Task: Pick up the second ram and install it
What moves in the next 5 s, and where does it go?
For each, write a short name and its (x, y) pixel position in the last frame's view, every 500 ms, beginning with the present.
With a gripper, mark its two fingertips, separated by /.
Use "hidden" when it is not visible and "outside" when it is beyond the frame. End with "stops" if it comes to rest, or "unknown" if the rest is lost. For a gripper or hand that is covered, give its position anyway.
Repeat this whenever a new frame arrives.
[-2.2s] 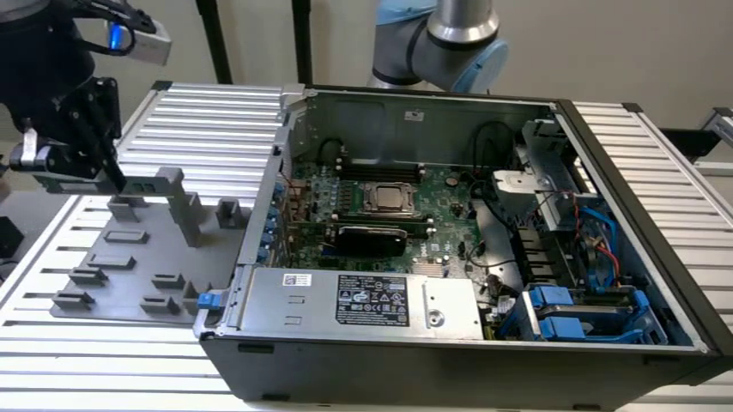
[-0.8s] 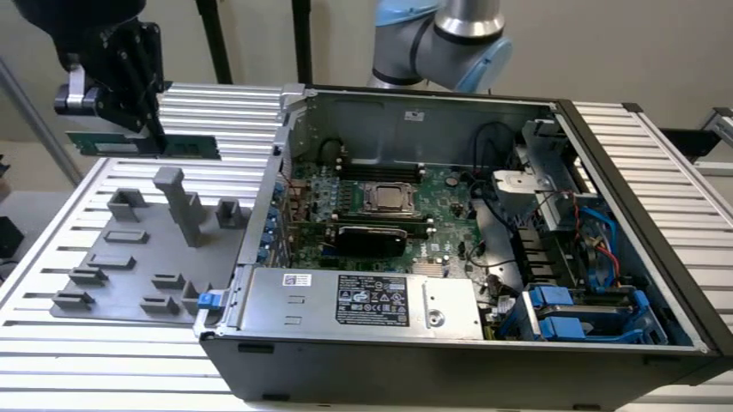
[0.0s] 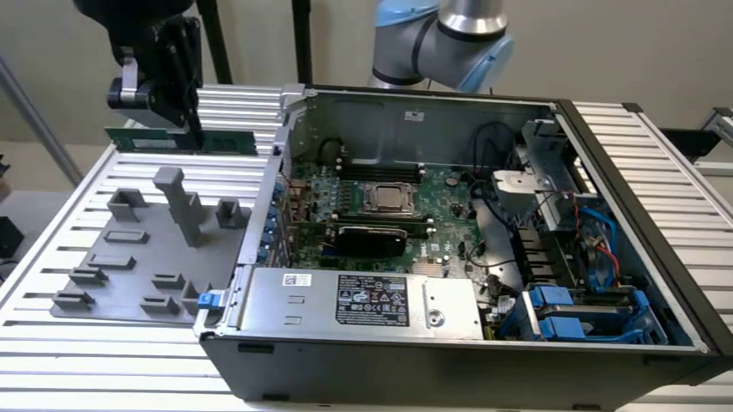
green RAM stick: (182, 142) (208, 141) (236, 141) (262, 141) (286, 140) (308, 139) (330, 138) (353, 137) (364, 134) (370, 128) (373, 125)
gripper: (196, 138)/(196, 138) (220, 138)/(220, 138) (245, 138)/(245, 138) (269, 138)/(269, 138) (293, 138)/(293, 138) (317, 137)/(317, 137) (340, 138)/(340, 138) (360, 138)/(360, 138) (370, 135)/(370, 135) (375, 131)/(375, 131) (378, 127)/(378, 127)

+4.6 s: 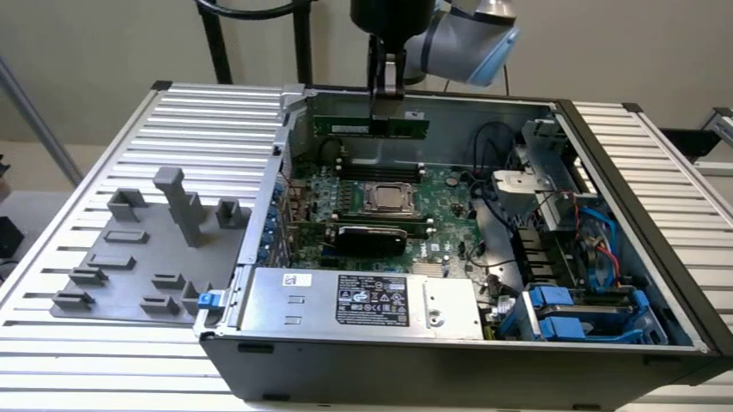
green RAM stick: (371, 127) (374, 124) (378, 124) (384, 129) (394, 135) (396, 138) (396, 141) (395, 144) (393, 147) (391, 149) (389, 152)
gripper: (376, 130)/(376, 130) (379, 126)/(379, 126) (381, 126)/(381, 126) (386, 132)/(386, 132) (396, 137)/(396, 137) (400, 143)/(400, 143) (400, 146)/(400, 146) (400, 146)/(400, 146) (400, 146)/(400, 146) (400, 147)/(400, 147) (394, 153)/(394, 153)

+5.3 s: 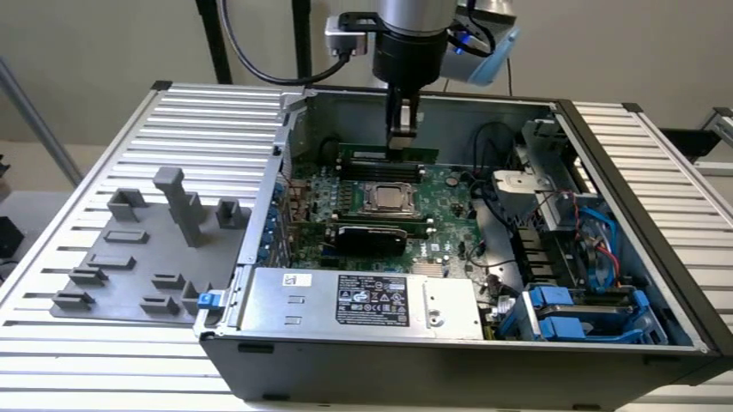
green RAM stick: (388, 153) (387, 160) (386, 165) (386, 171) (385, 176) (385, 182) (385, 187) (384, 192) (384, 196) (384, 202) (384, 205)
gripper: (392, 157)/(392, 157) (391, 163)/(391, 163) (391, 170)/(391, 170) (390, 176)/(390, 176) (390, 181)/(390, 181) (389, 186)/(389, 186) (388, 191)/(388, 191) (388, 196)/(388, 196) (388, 201)/(388, 201) (389, 206)/(389, 206) (389, 210)/(389, 210)

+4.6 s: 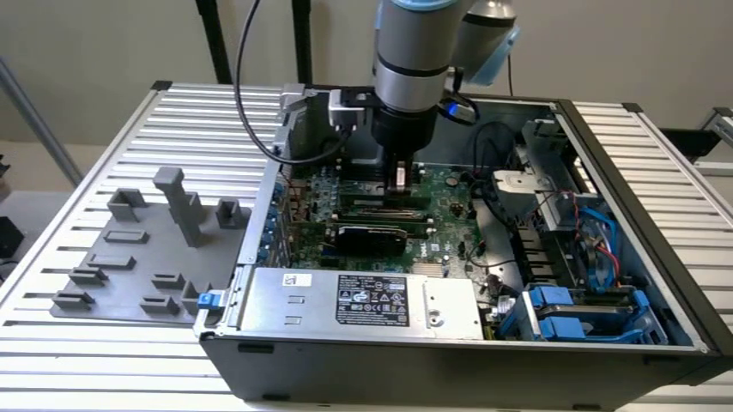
gripper: (389, 207)/(389, 207) (389, 211)/(389, 211) (388, 215)/(388, 215) (388, 216)/(388, 216) (387, 216)/(387, 216) (387, 218)/(387, 218) (386, 218)/(386, 218) (386, 218)/(386, 218) (386, 218)/(386, 218) (386, 220)/(386, 220) (386, 195)/(389, 235)

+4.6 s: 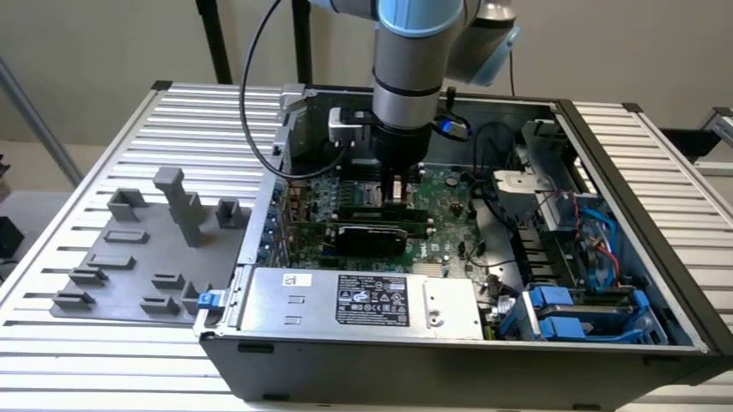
gripper: (386, 220)/(386, 220) (386, 194)/(389, 234) (387, 186)/(390, 226) (387, 207)/(387, 207) (387, 207)/(387, 207) (387, 207)/(387, 207) (387, 207)/(387, 207) (387, 210)/(387, 210) (386, 214)/(386, 214) (385, 217)/(385, 217) (386, 210)/(386, 210)

